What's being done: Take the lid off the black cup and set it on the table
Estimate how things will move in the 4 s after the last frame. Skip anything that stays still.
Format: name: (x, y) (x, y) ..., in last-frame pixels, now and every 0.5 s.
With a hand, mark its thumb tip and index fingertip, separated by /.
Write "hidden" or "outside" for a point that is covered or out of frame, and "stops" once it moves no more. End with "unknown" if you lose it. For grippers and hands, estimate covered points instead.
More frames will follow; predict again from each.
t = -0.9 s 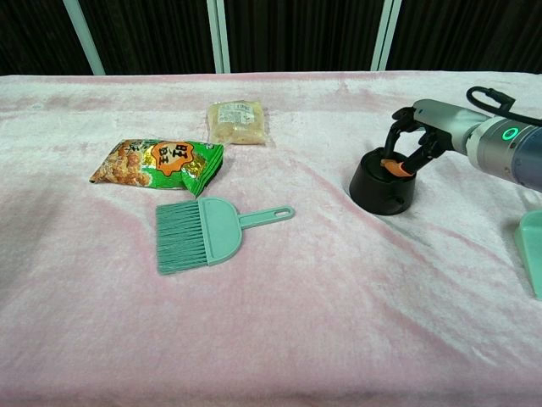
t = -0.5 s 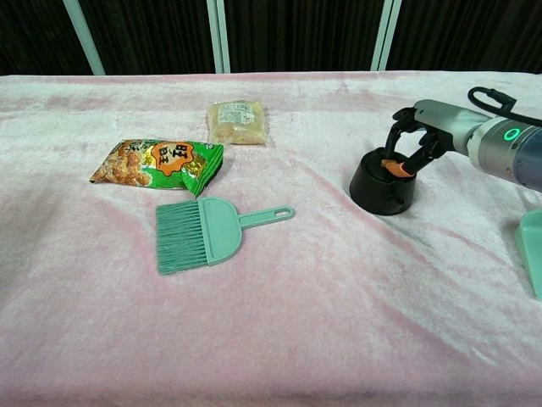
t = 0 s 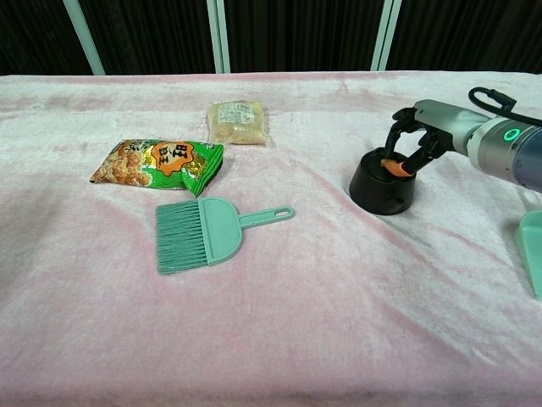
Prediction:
round black lid with wooden knob: (387, 166) (383, 161) (430, 145) (492, 161) (484, 218) (463, 229) (465, 237) stops
five-fingered robot hand with orange thumb: (387, 165)/(386, 159) (381, 156)/(381, 150) (431, 139)/(431, 132) (495, 154)/(493, 147) (486, 215)/(484, 206) (466, 227)/(463, 218) (480, 232)/(464, 182) (524, 196)/(509, 103) outside

